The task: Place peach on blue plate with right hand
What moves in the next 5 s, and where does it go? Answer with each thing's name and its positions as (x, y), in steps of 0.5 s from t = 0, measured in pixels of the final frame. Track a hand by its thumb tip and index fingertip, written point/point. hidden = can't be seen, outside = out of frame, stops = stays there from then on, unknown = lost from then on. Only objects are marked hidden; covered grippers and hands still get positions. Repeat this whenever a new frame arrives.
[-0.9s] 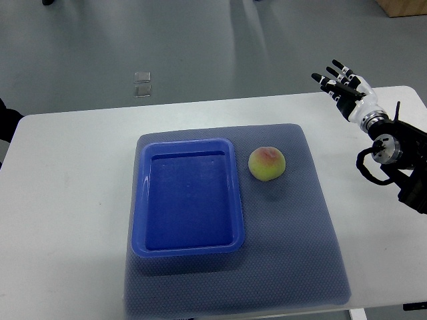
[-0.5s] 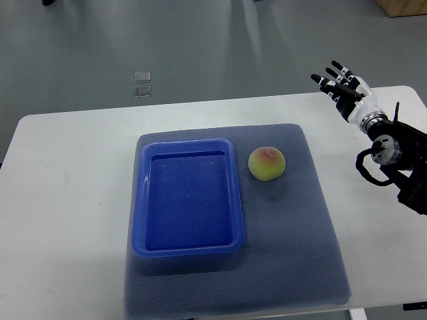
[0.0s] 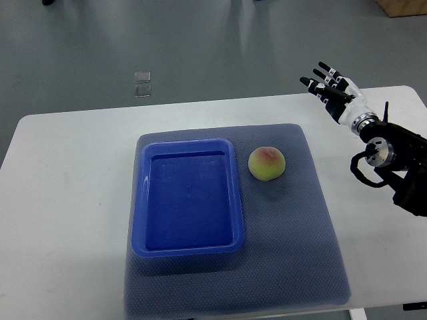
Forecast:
yellow-red peach: (267, 163) (267, 163) (267, 163) (267, 163) (267, 163) (267, 163) (267, 164) (267, 164) (265, 156) (233, 131) (172, 158)
right robot hand: (311, 90)/(301, 79) (302, 92)/(289, 84) (294, 96)/(280, 89) (268, 103)/(257, 73) (262, 129)/(239, 90) (274, 158)/(236, 126) (277, 169)/(239, 143) (275, 178)/(242, 156) (270, 173)/(243, 154) (238, 148)/(211, 130) (181, 175)/(151, 158)

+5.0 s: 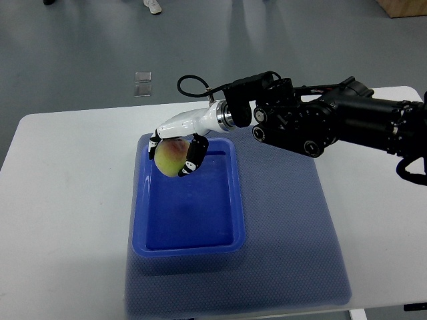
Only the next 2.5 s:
yellow-red peach: (172, 158) (186, 172) (193, 181) stops
right robot hand: (181, 175)/(151, 158) (196, 187)/(162, 168) (192, 180)/(152, 151) (195, 130)/(165, 84) (245, 94)/(246, 55) (281, 77)/(302, 48)

